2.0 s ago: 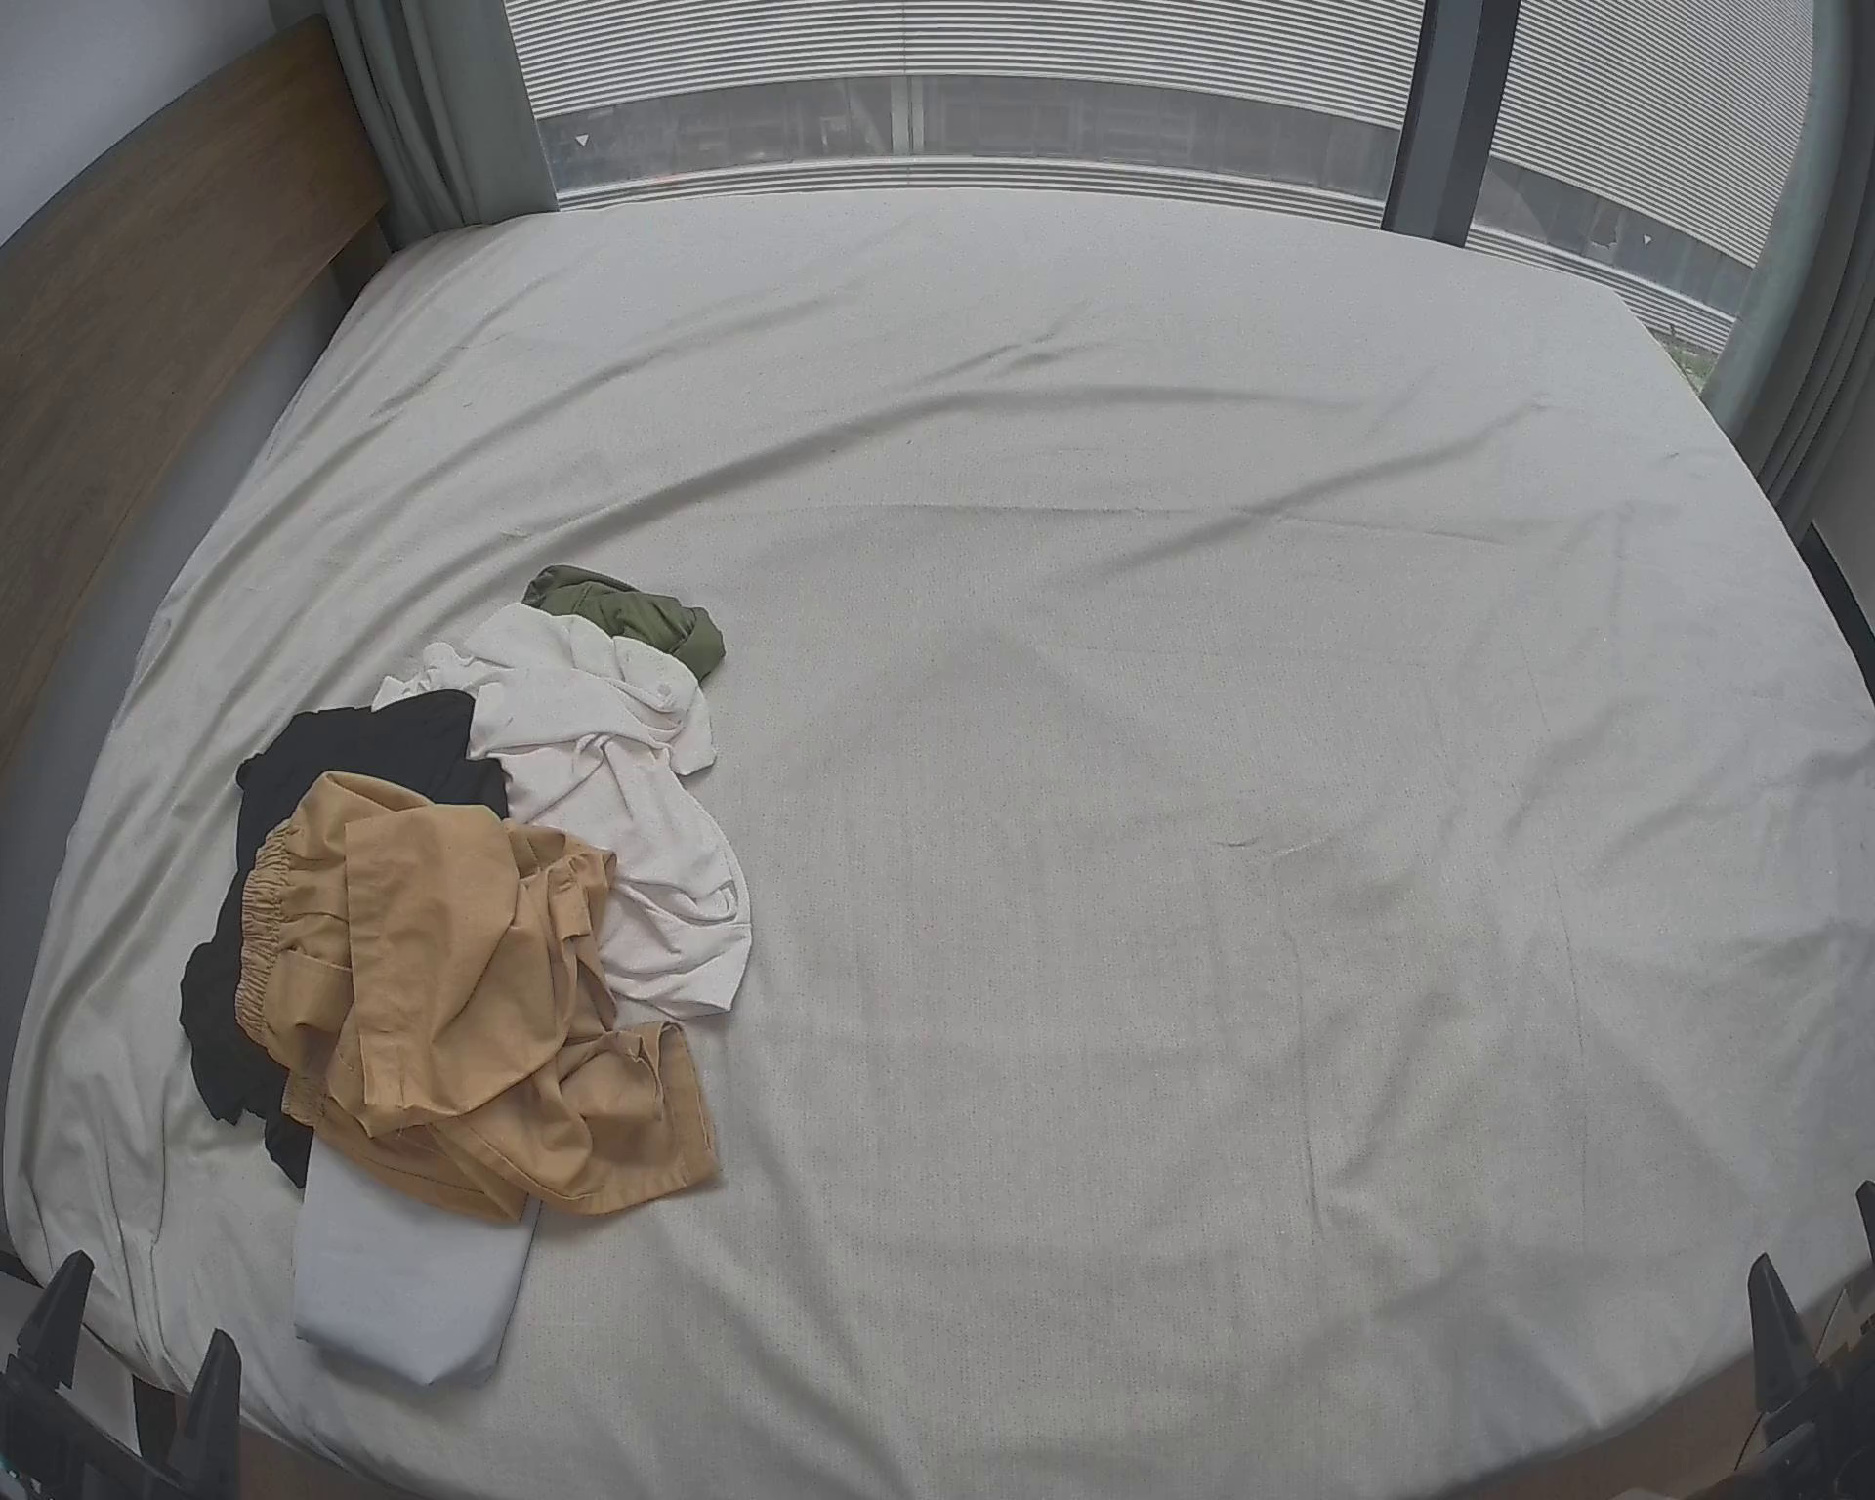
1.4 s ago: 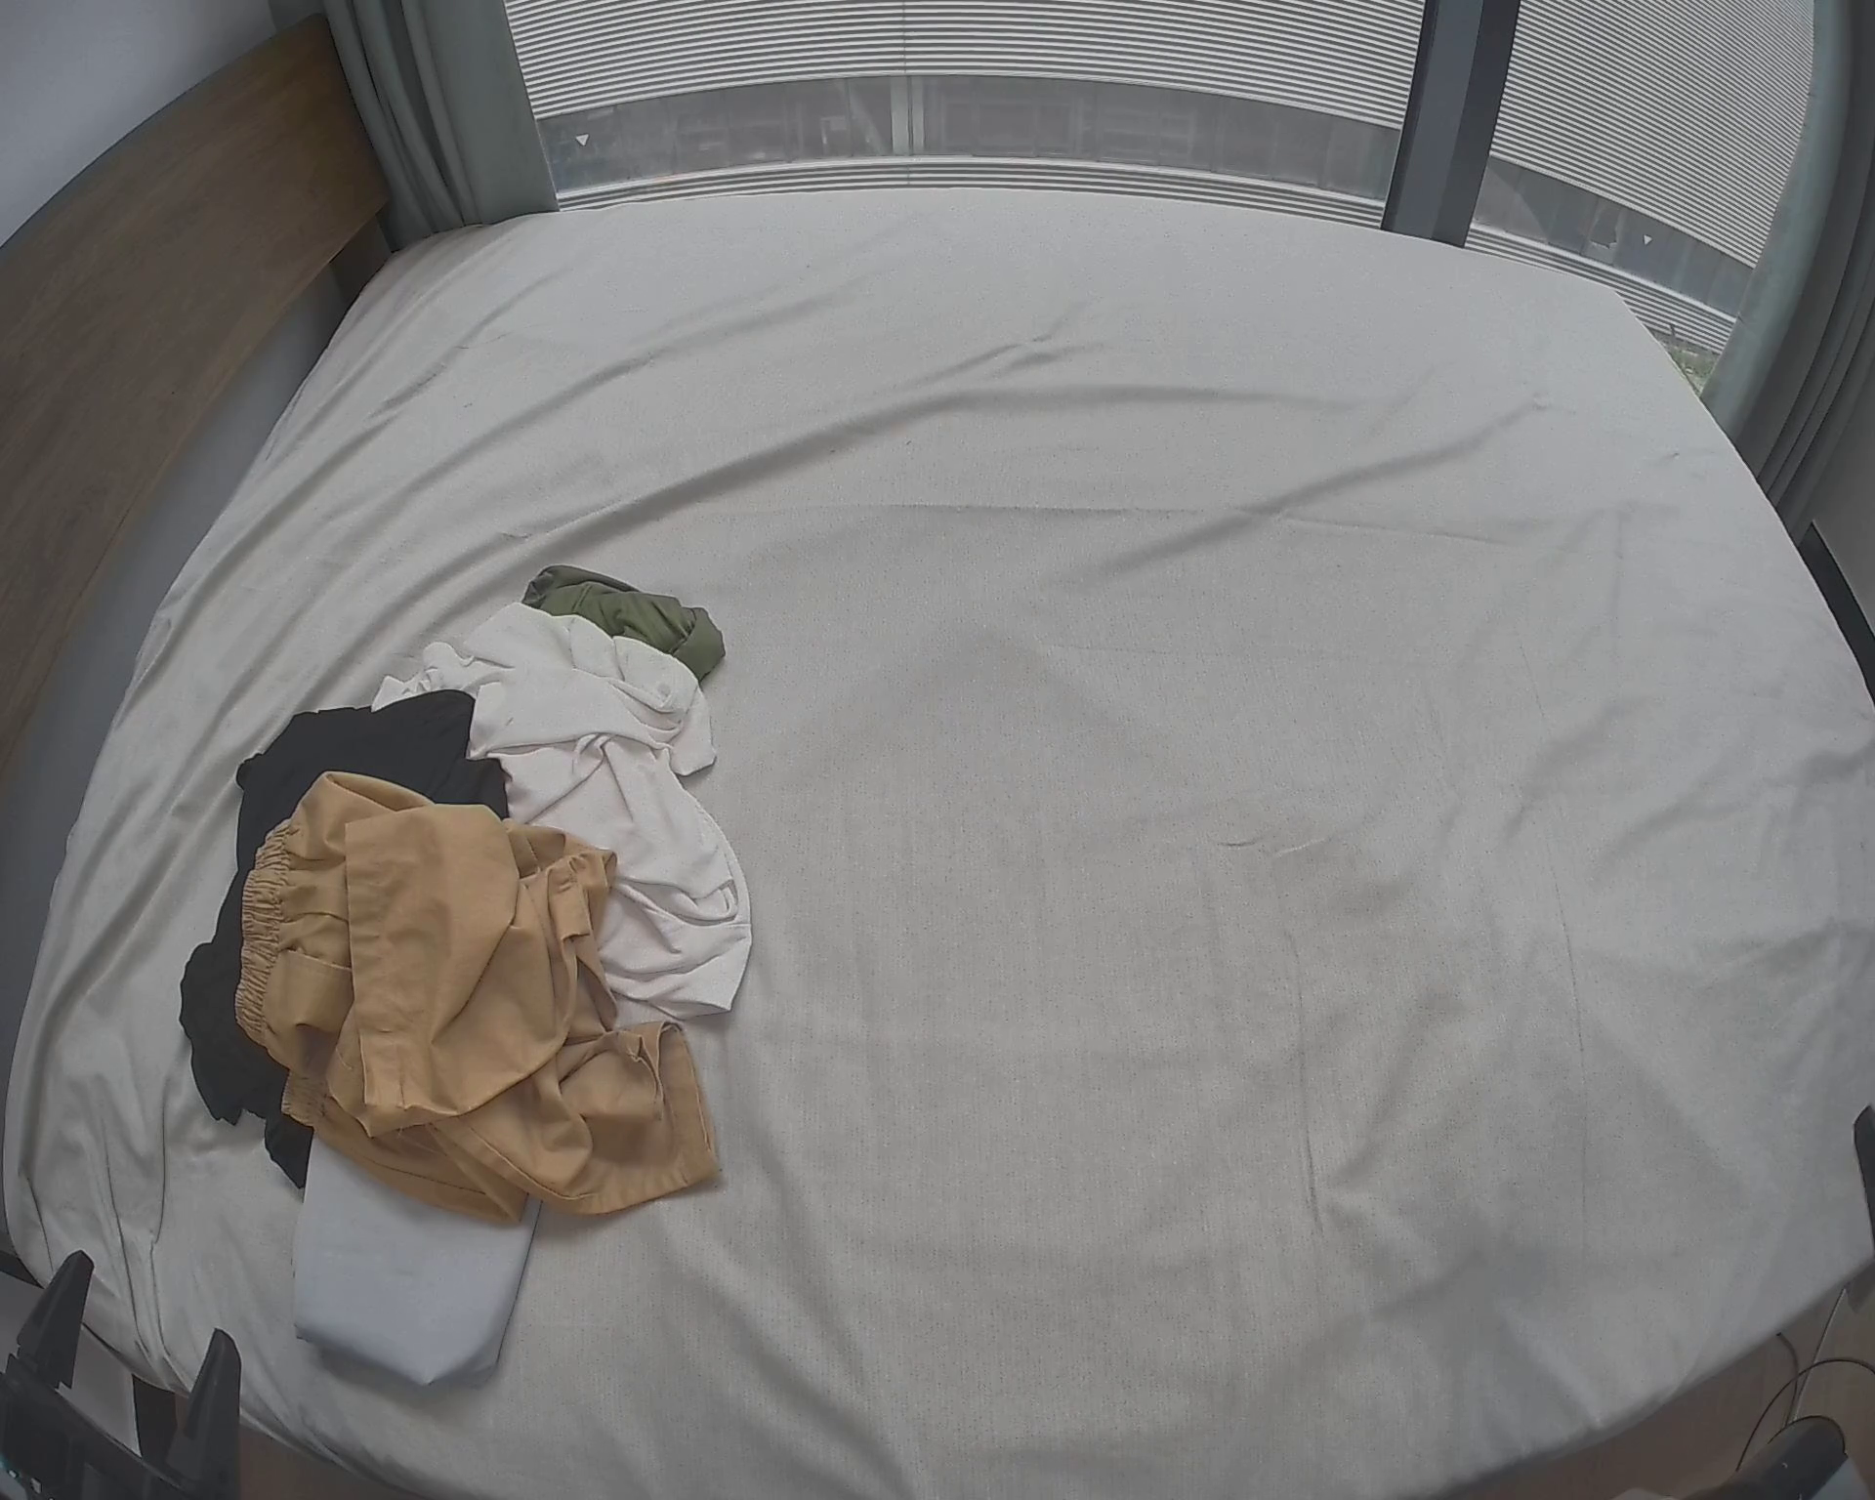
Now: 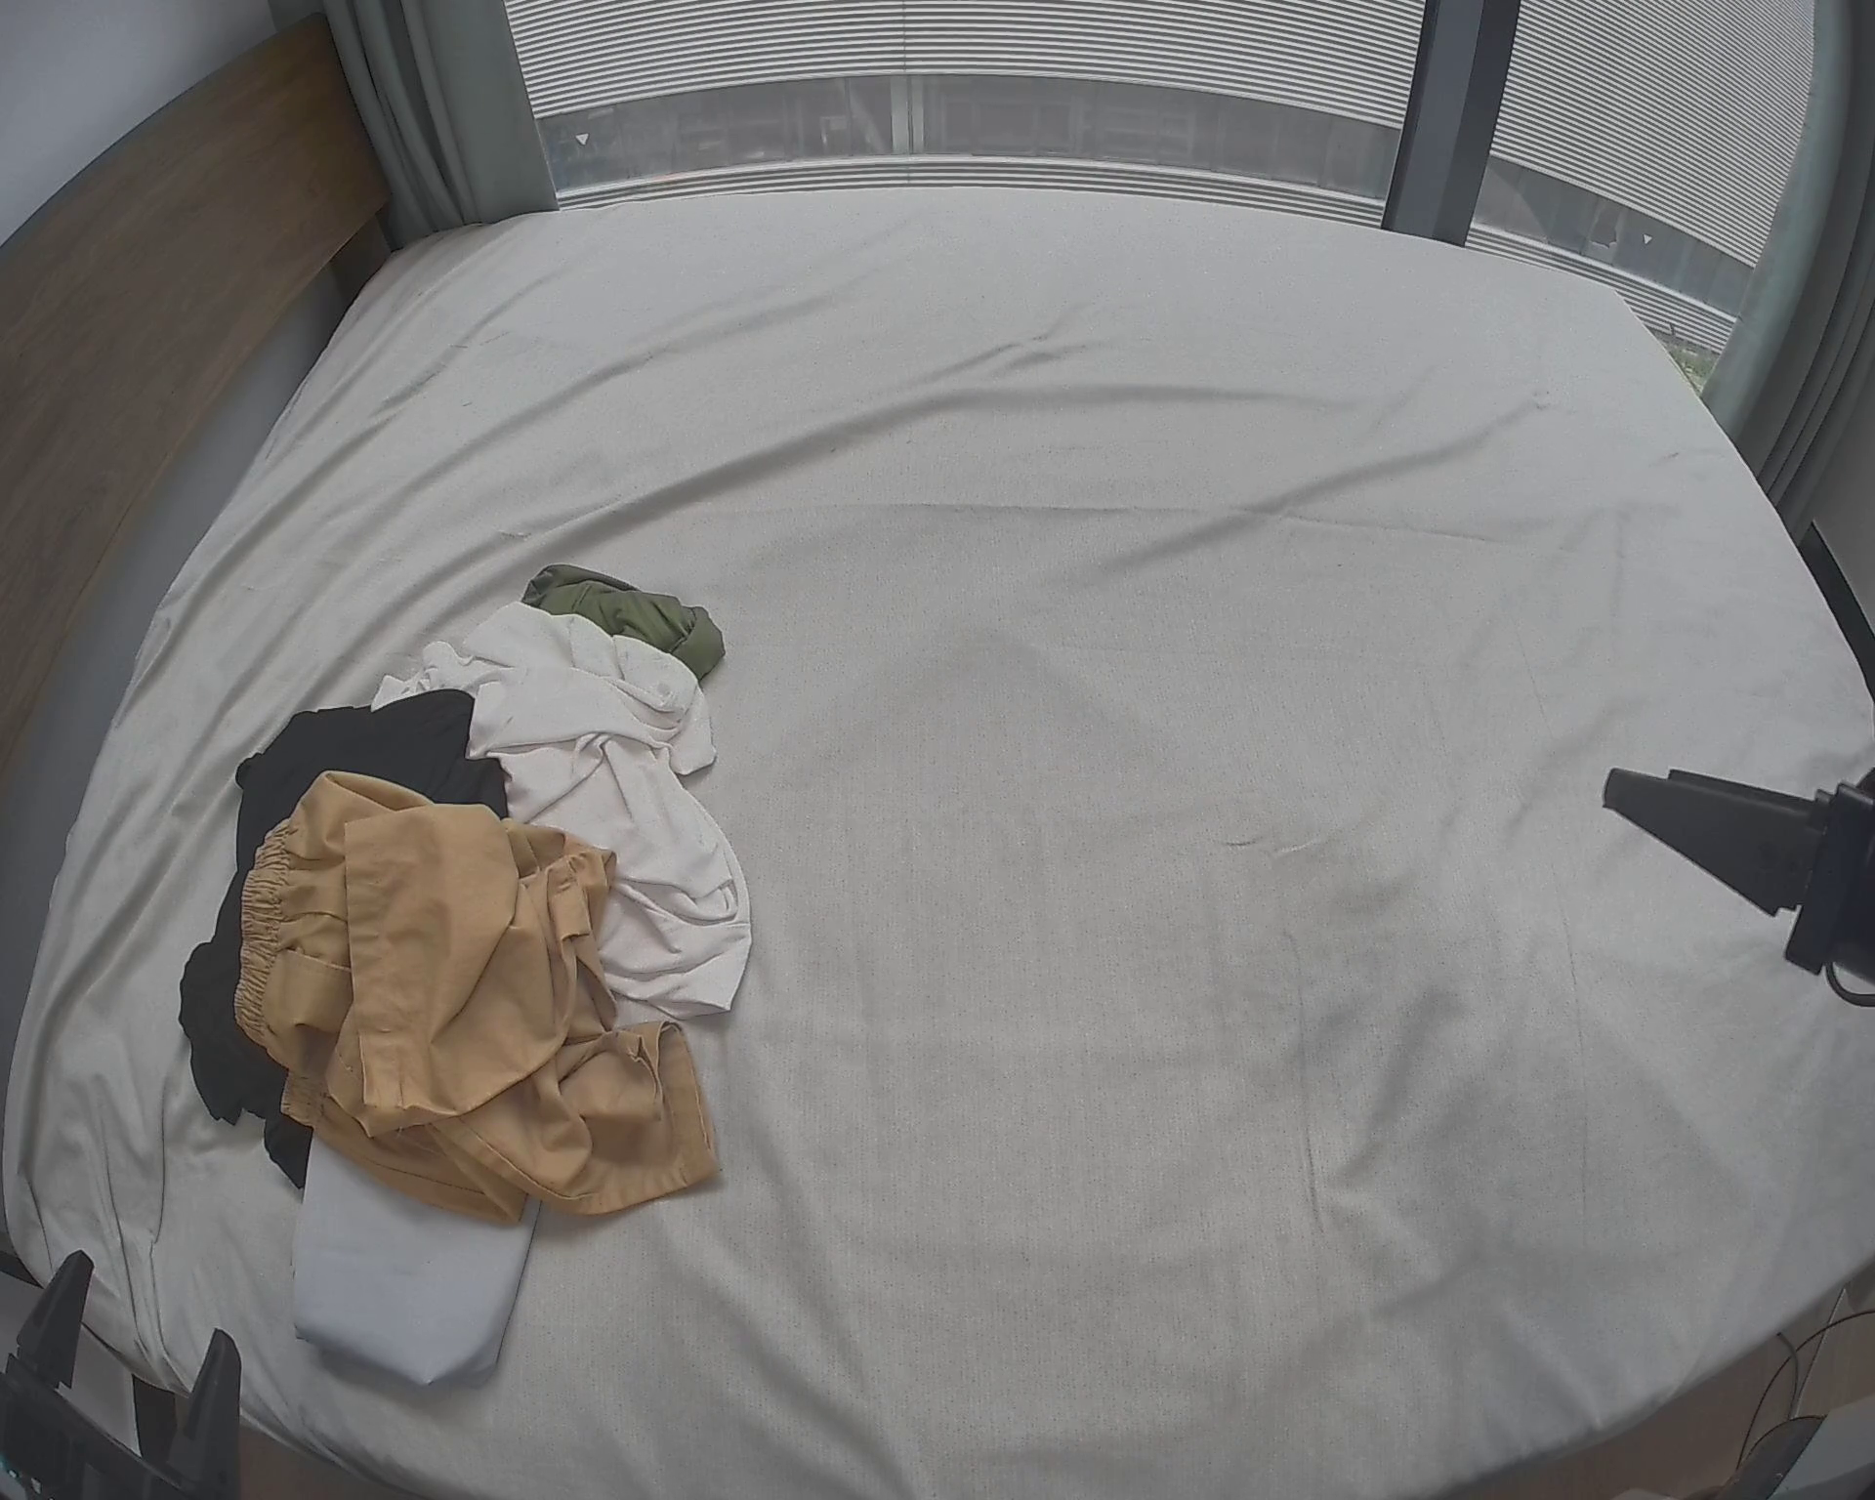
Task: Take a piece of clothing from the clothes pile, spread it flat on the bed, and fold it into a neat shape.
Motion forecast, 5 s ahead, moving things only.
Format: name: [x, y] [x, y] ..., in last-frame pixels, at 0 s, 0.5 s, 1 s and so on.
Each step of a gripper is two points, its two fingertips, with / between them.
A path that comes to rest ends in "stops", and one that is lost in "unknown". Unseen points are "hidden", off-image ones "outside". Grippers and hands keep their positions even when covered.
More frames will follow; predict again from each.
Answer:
robot's right gripper: [1603, 770]/[1664, 769] [1395, 818]/[1486, 806] [1106, 829]/[1241, 811] [905, 965]/[1060, 925] [769, 1032]/[926, 997] [716, 1104]/[868, 1068] [650, 1184]/[794, 1142] [611, 1195]/[750, 1155] [588, 1181]/[723, 1147] [657, 1158]/[669, 1155] [731, 1157]/[739, 1155]

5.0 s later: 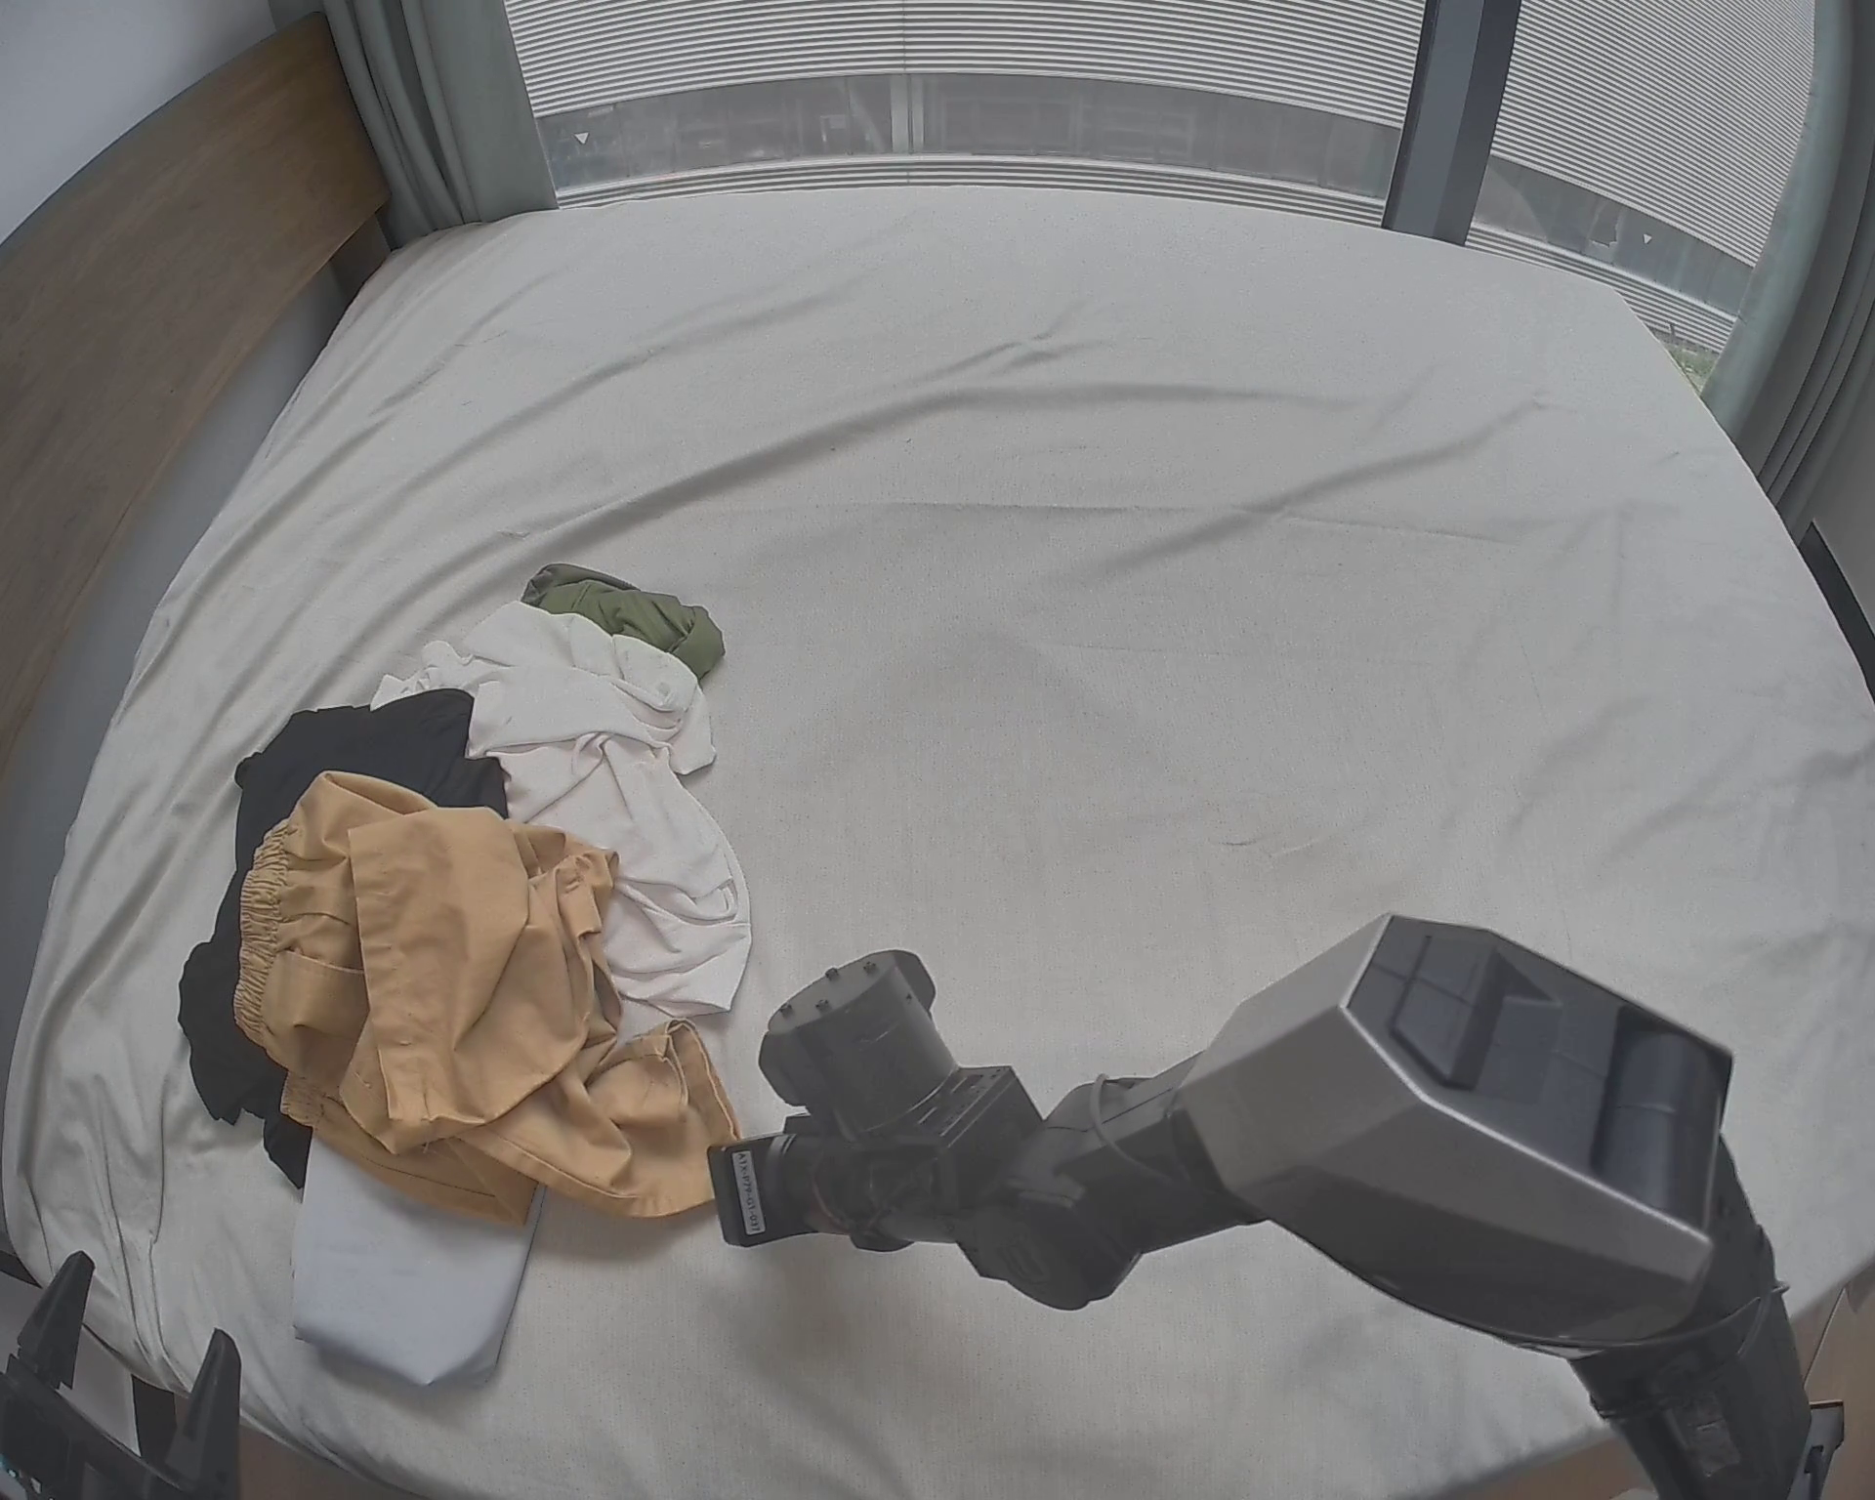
tan shorts: [469, 1014] [498, 1020] [527, 1025] [579, 1029] [642, 1045] [715, 1071] [788, 1097] [846, 1120] [881, 1136] [930, 1154] [980, 1174]
robot's right gripper: [731, 1157]/[739, 1155] [839, 1110]/[847, 1108] [932, 1077]/[940, 1076] [1023, 1060]/[1031, 1060] [1105, 1074]/[1112, 1073] [1183, 1105]/[1190, 1104] [1251, 1209]/[1258, 1207] [1293, 1239]/[1300, 1238] [1331, 1236]/[1338, 1235] [1390, 1244]/[1397, 1243] [1440, 1240]/[1447, 1238]

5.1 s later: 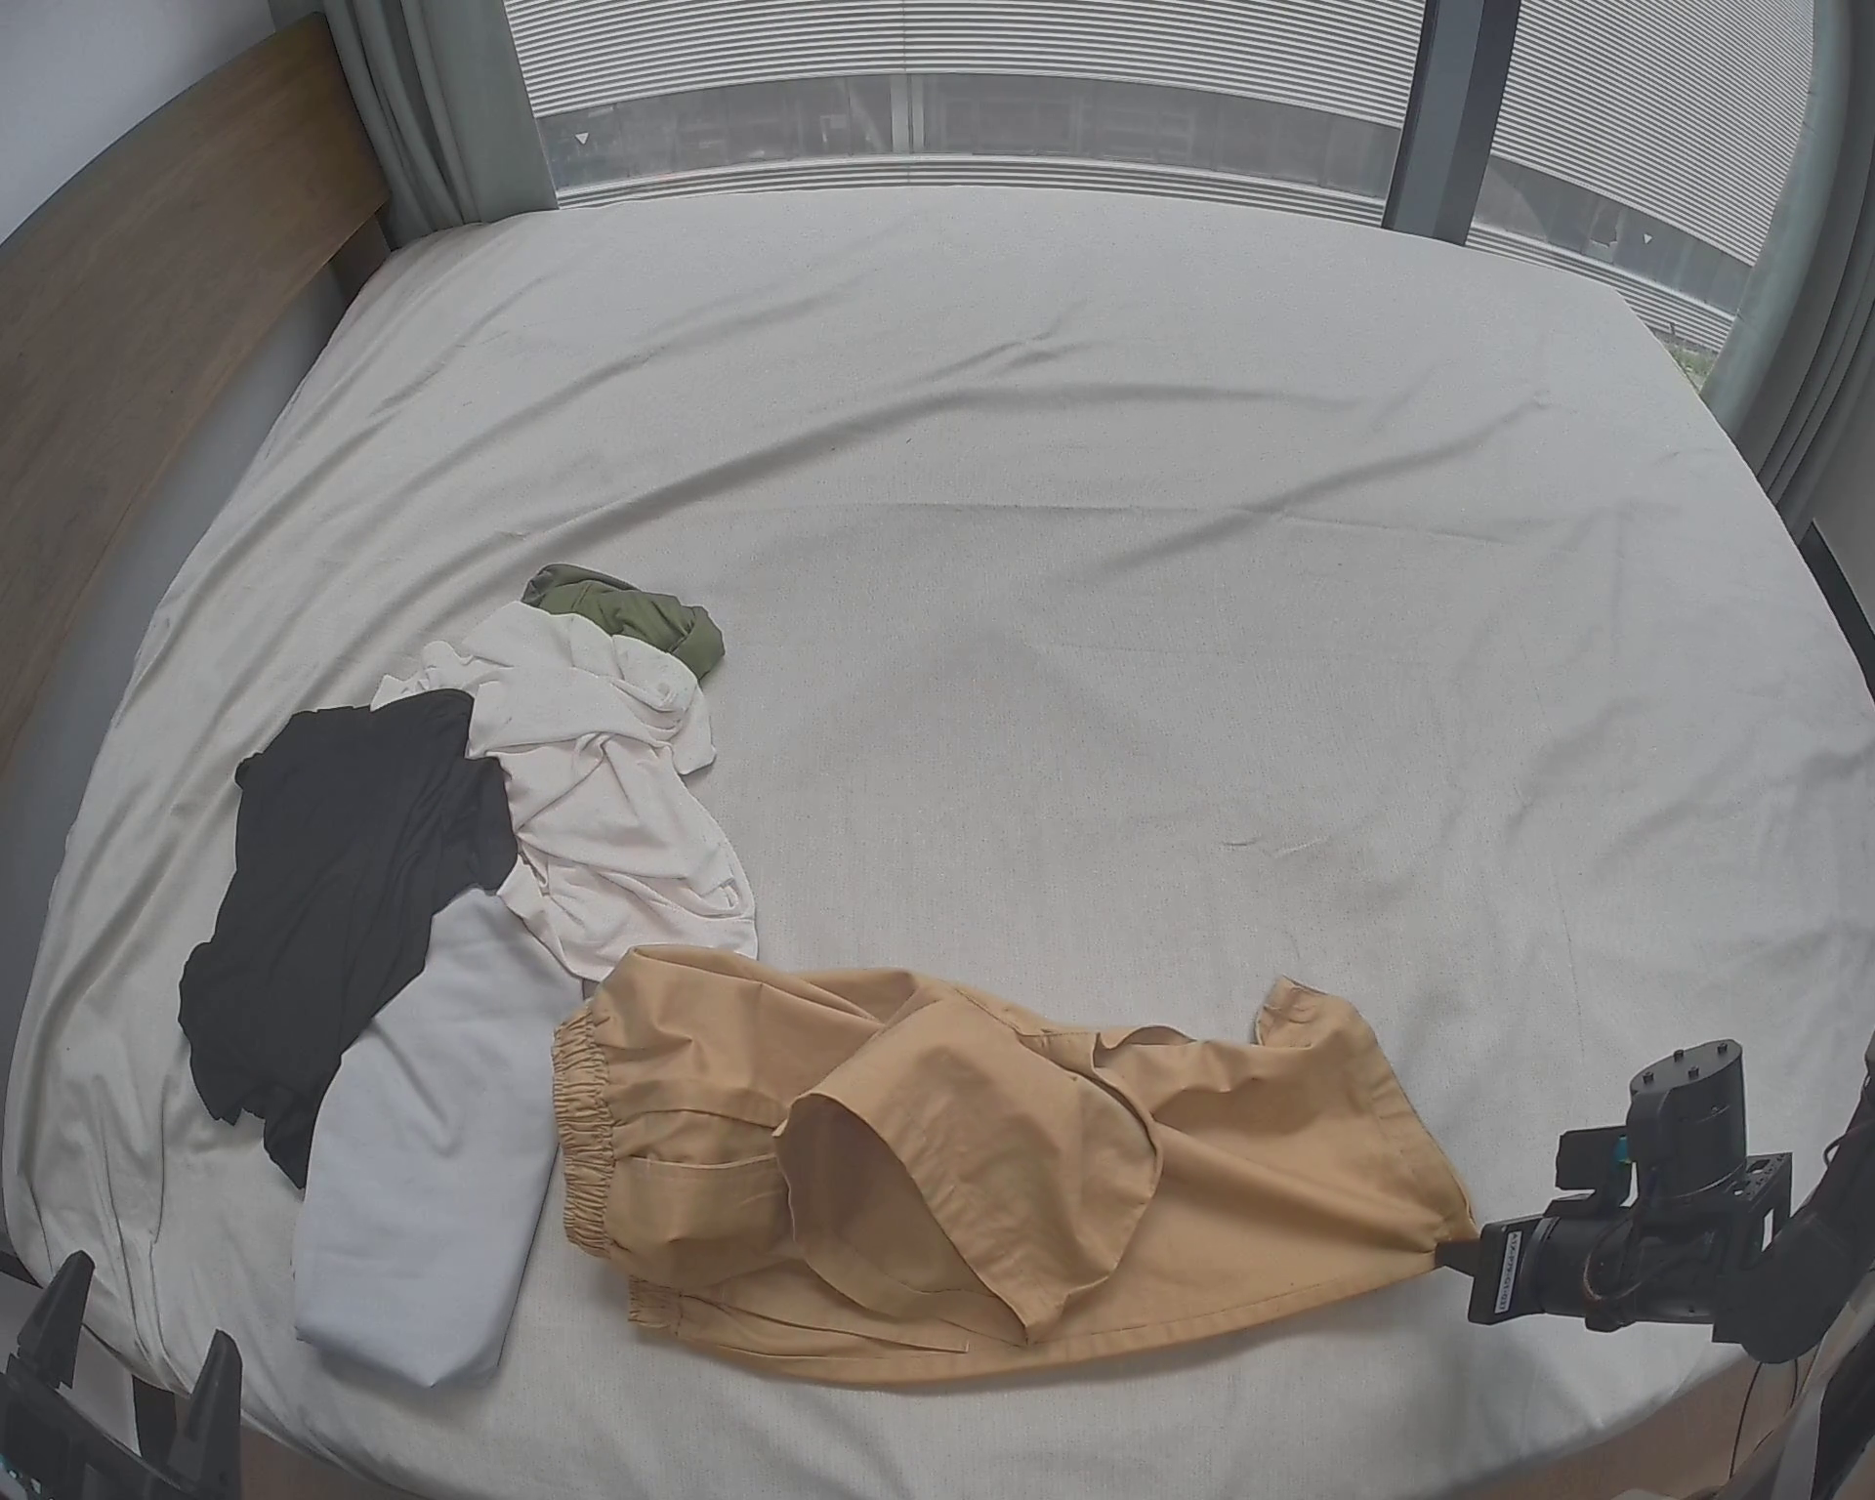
robot's right gripper: [1447, 1246]/[1453, 1245] [1457, 1251]/[1463, 1250] [1441, 1252]/[1480, 1245] [1422, 1201]/[1531, 1178] [1342, 1139]/[1452, 1086] [1115, 1115]/[1237, 1034] [893, 1129]/[1033, 1046] [793, 1246]/[930, 1145] [752, 1282]/[881, 1185] [816, 1162]/[945, 1095] [862, 1122]/[989, 1066]

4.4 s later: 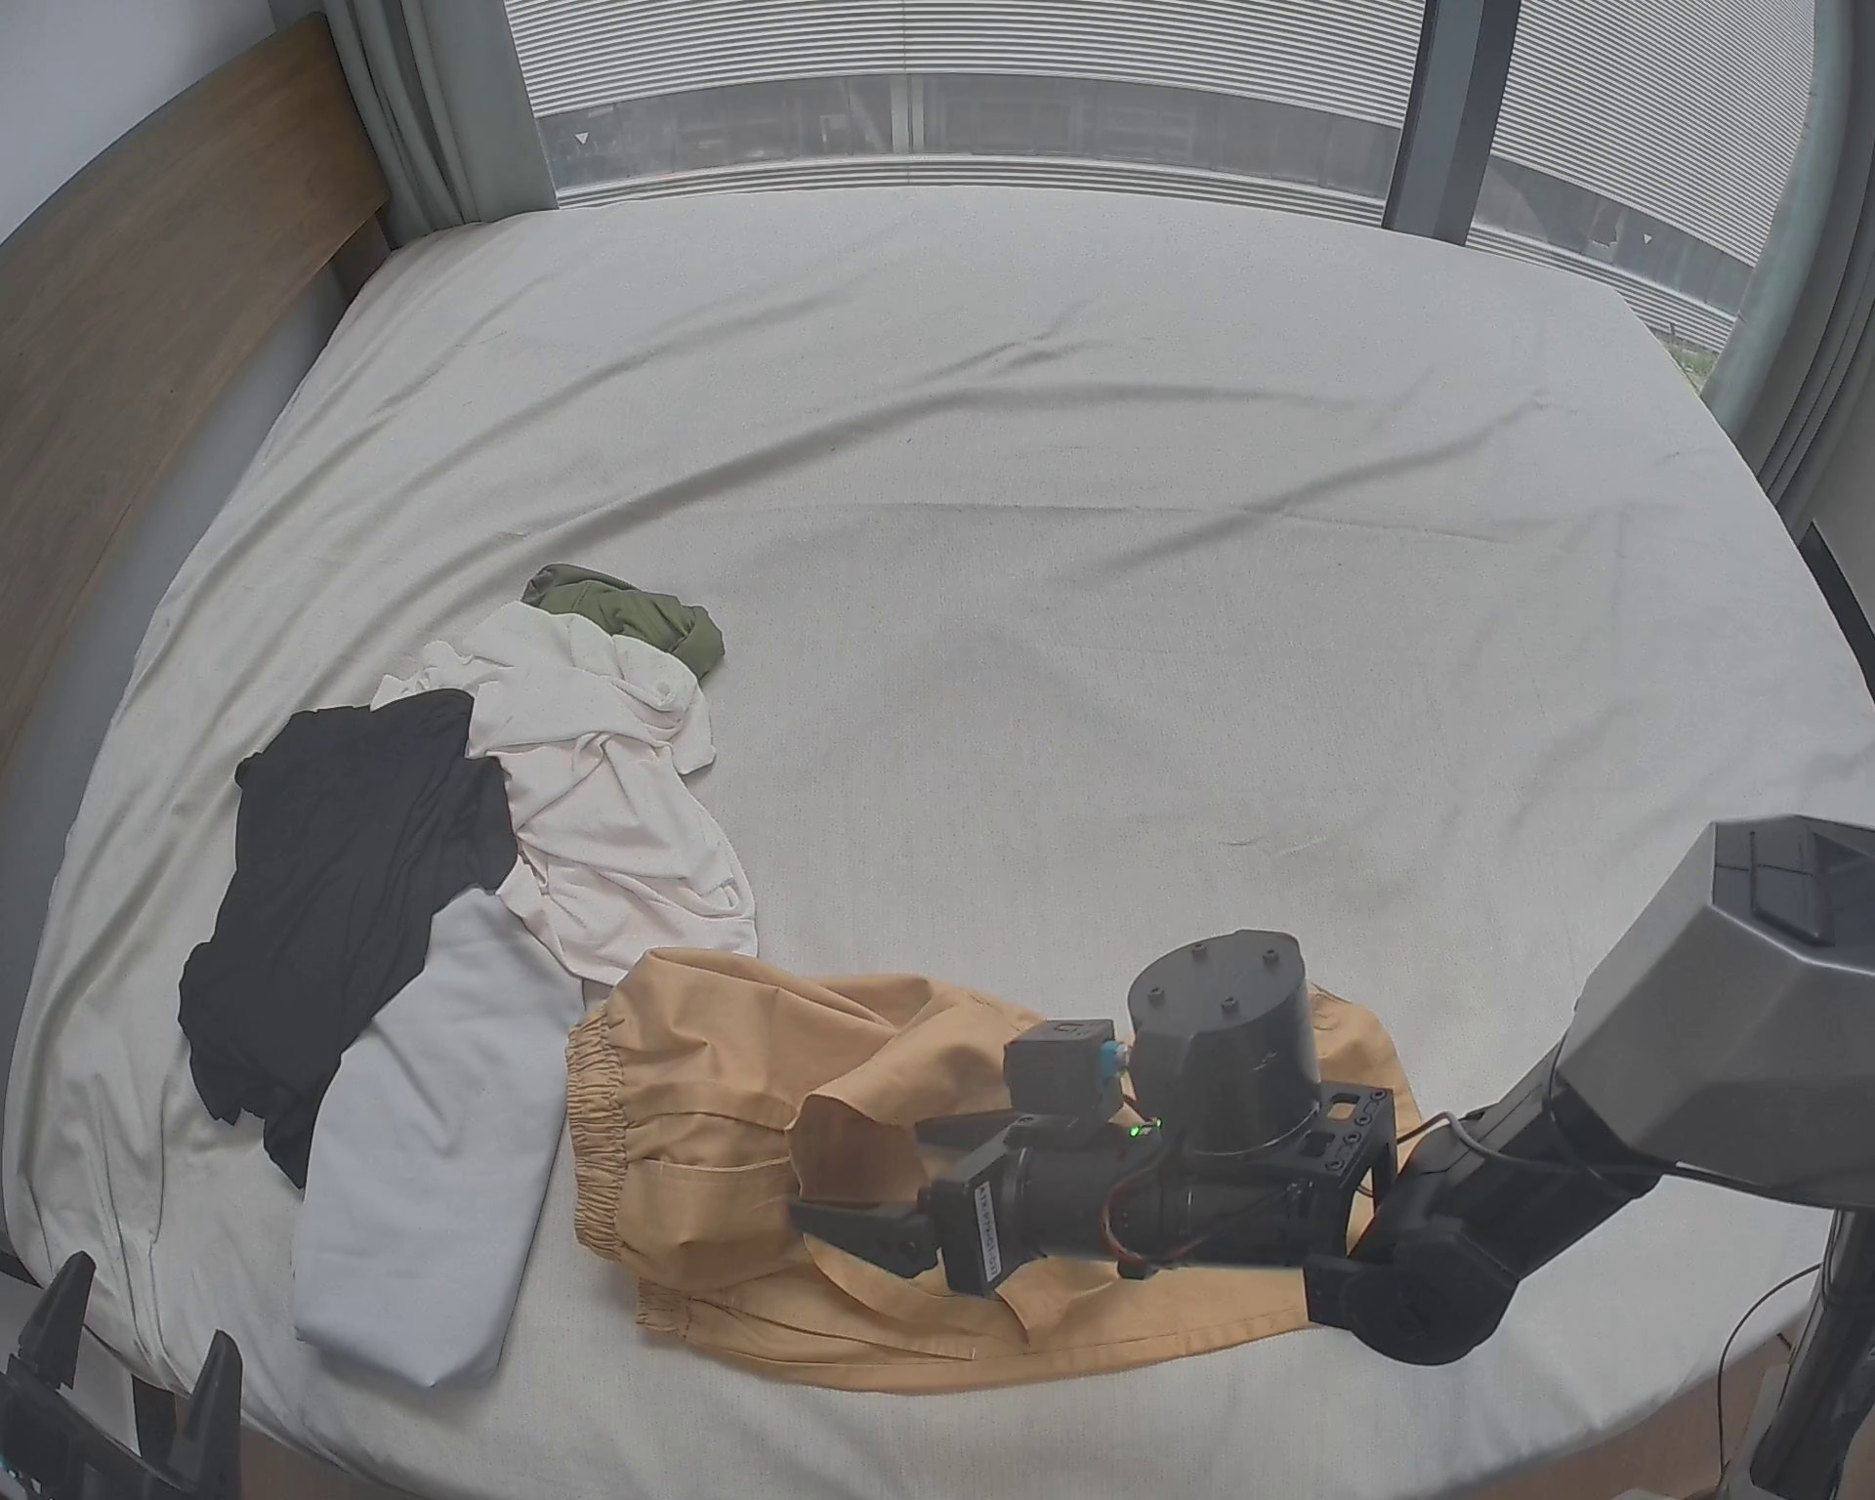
robot's right gripper: [795, 1187]/[925, 1113] [856, 1129]/[983, 1071] [894, 1070]/[1015, 1028] [987, 1037]/[992, 1036] [1124, 1057]/[1129, 1055] [1283, 1002]/[1288, 1001] [1309, 1020]/[1339, 1018] [1275, 1076]/[1386, 1063] [1252, 1146]/[1364, 1120] [1132, 1148]/[1251, 1128] [1041, 1129]/[1161, 1114]

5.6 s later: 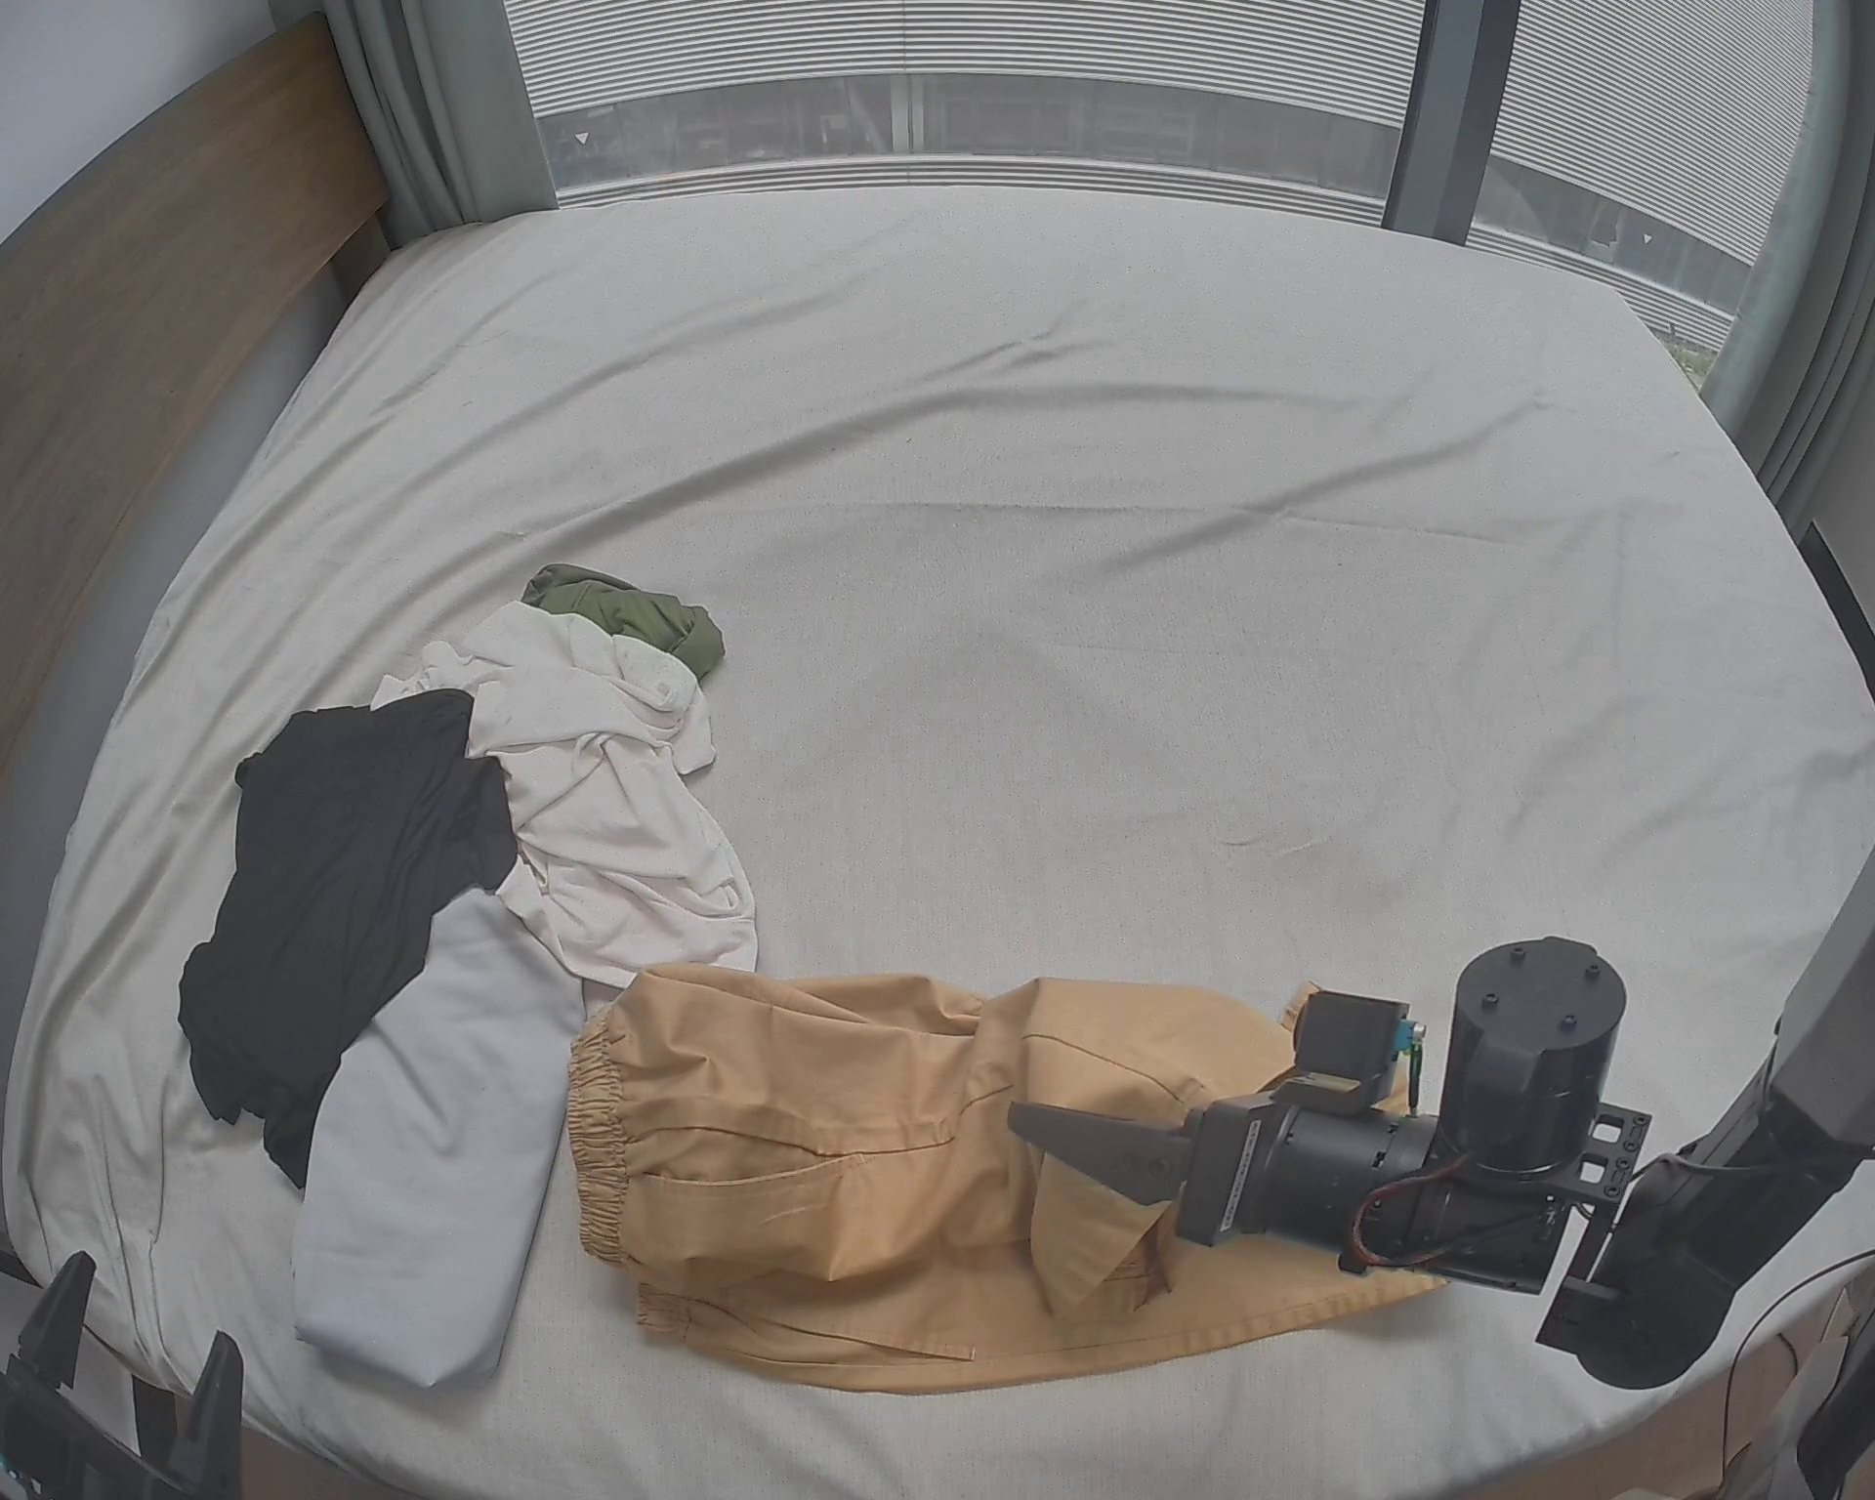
tan shorts: [1011, 1178] [1011, 1178] [1011, 1178] [1011, 1178] [1011, 1178] [1011, 1178] [1014, 1172] [1019, 1163] [1023, 1159] [1027, 1150] [1032, 1129]
robot's left gripper: [88, 1255]/[221, 1335] [88, 1255]/[221, 1335] [88, 1255]/[221, 1335] [88, 1255]/[221, 1335] [88, 1255]/[221, 1335] [92, 1254]/[230, 1343] [92, 1254]/[232, 1346] outside/[76, 1238] [80, 989]/[124, 1138] [276, 876]/[331, 970] [375, 966]/[464, 1010]
robot's right gripper: [1016, 1097]/[1131, 1088] [1027, 1070]/[1111, 1067] [1097, 1059]/[1102, 1059] [1094, 1047]/[1125, 1048] [1014, 1068]/[1124, 1063] [1096, 1045]/[1101, 1045] [1227, 983]/[1231, 983] [1303, 935]/[1306, 936] [1329, 924]/[1331, 925] [1326, 899]/[1329, 899] [1376, 854]/[1378, 855]

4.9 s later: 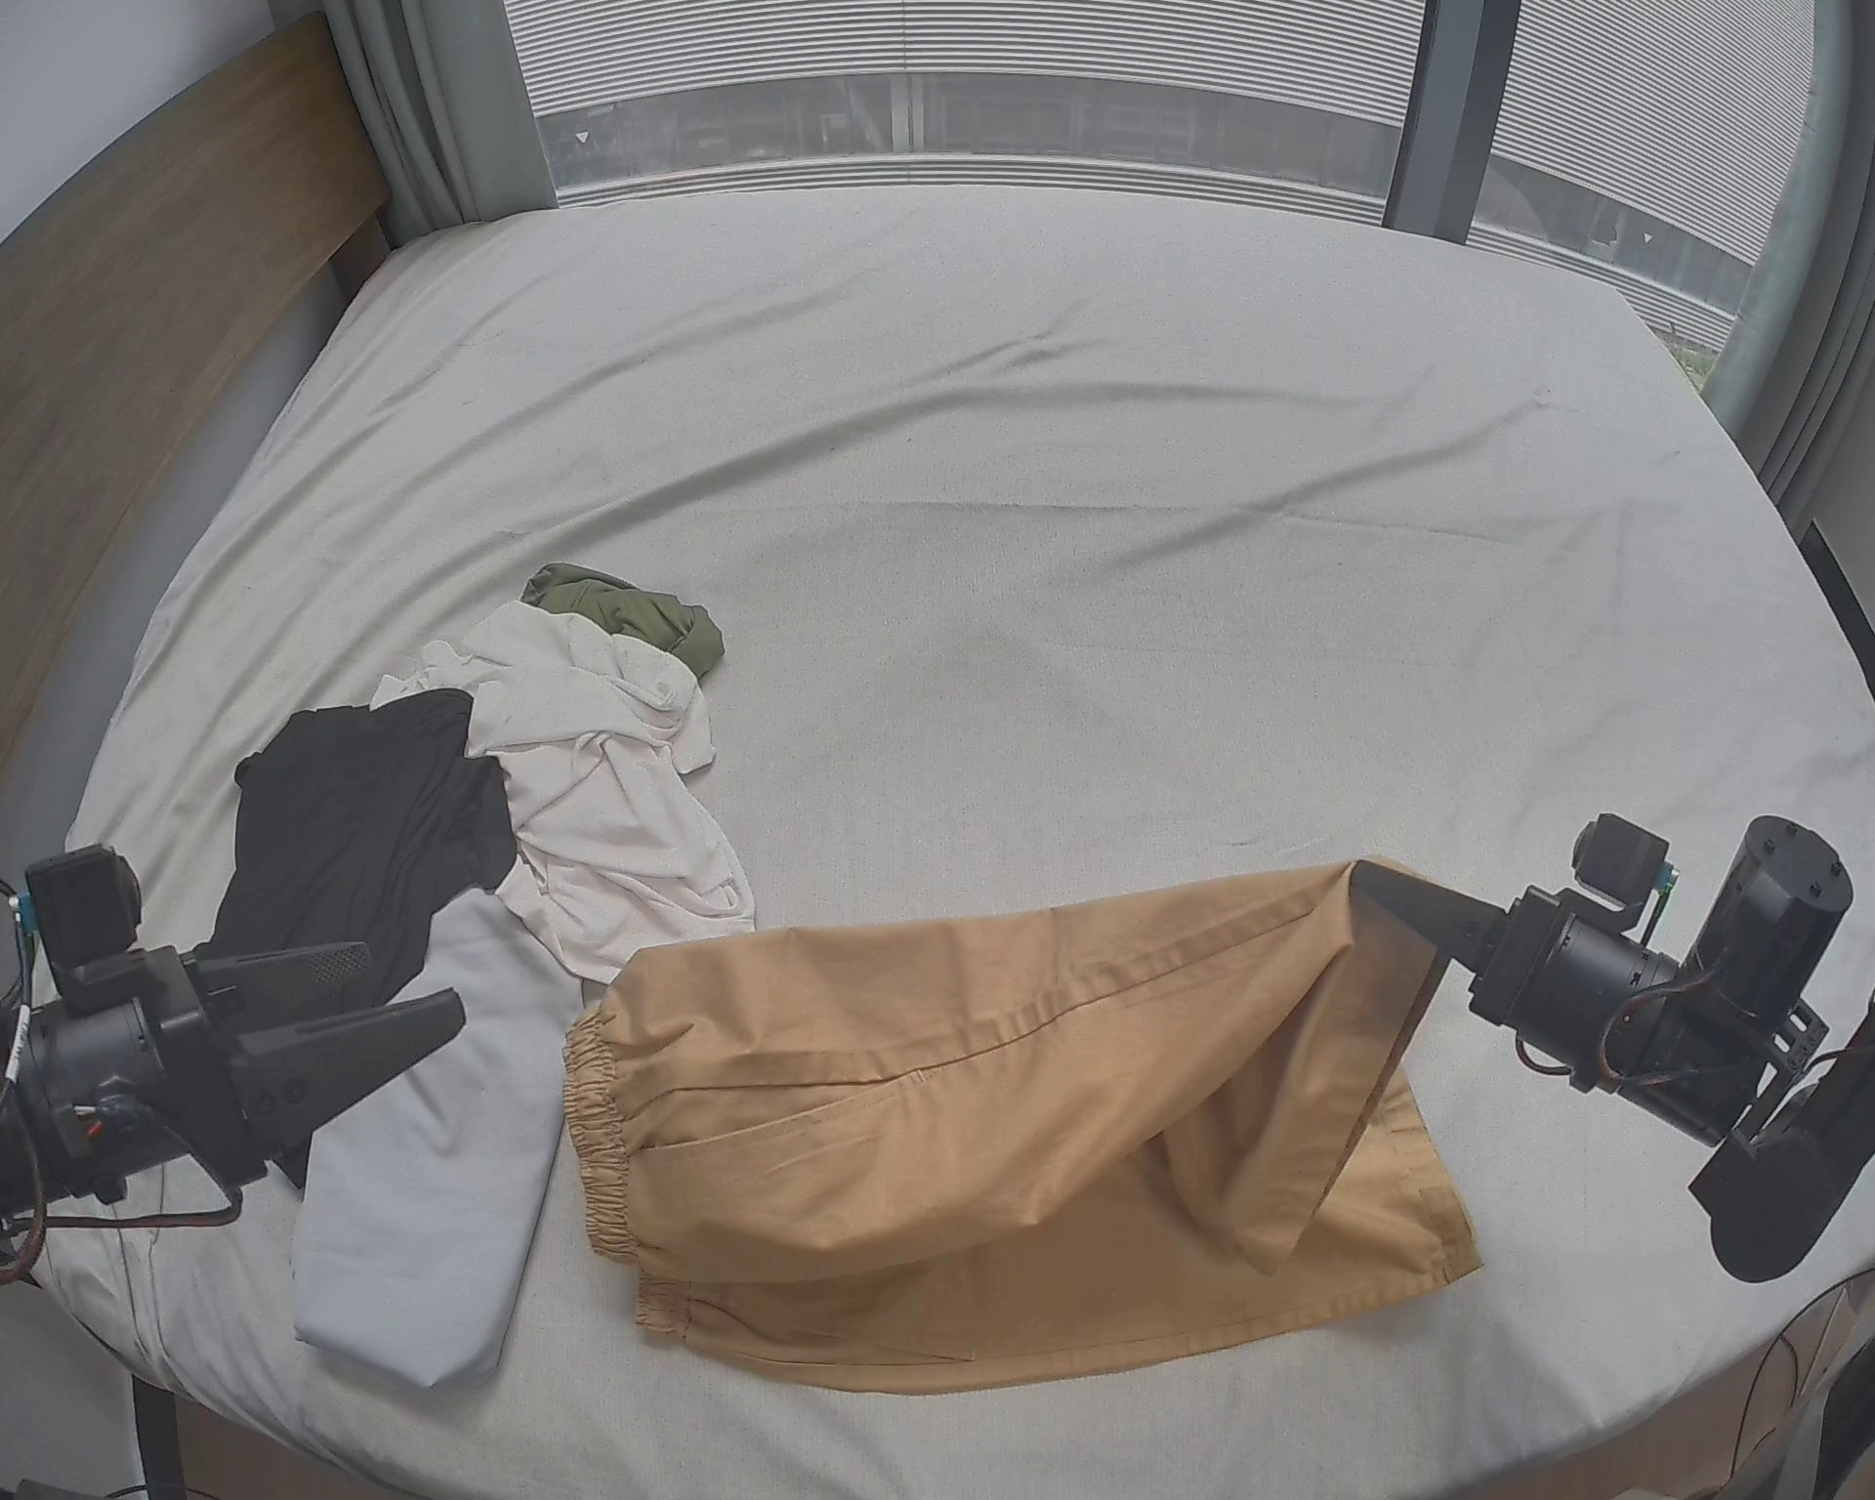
tan shorts: [1031, 1131] [1034, 1122] [1034, 1122] [1034, 1122] [1034, 1122] [1034, 1122] [1038, 1120] [1045, 1115] [1051, 1114] [1052, 1104] [1042, 1073]
robot's left gripper: [363, 951]/[449, 1002] [434, 1024]/[528, 1056] [477, 1086]/[570, 1097] [512, 1087]/[606, 1096] [573, 1121]/[664, 1114] [641, 1117]/[728, 1098] [685, 1100]/[765, 1075] [715, 1091]/[788, 1069] [746, 1079]/[752, 1077] [733, 1021]/[737, 1020] [681, 900]/[684, 899]
robot's right gripper: [1368, 860]/[1370, 861] [1383, 850]/[1385, 852] [1379, 854]/[1380, 855] [1378, 852]/[1380, 854] [1379, 851]/[1380, 852] [1378, 851]/[1380, 853] [1377, 852]/[1379, 853] [1382, 842]/[1385, 843] [1386, 835]/[1388, 836] [1393, 824]/[1395, 825] [1439, 790]/[1440, 792]

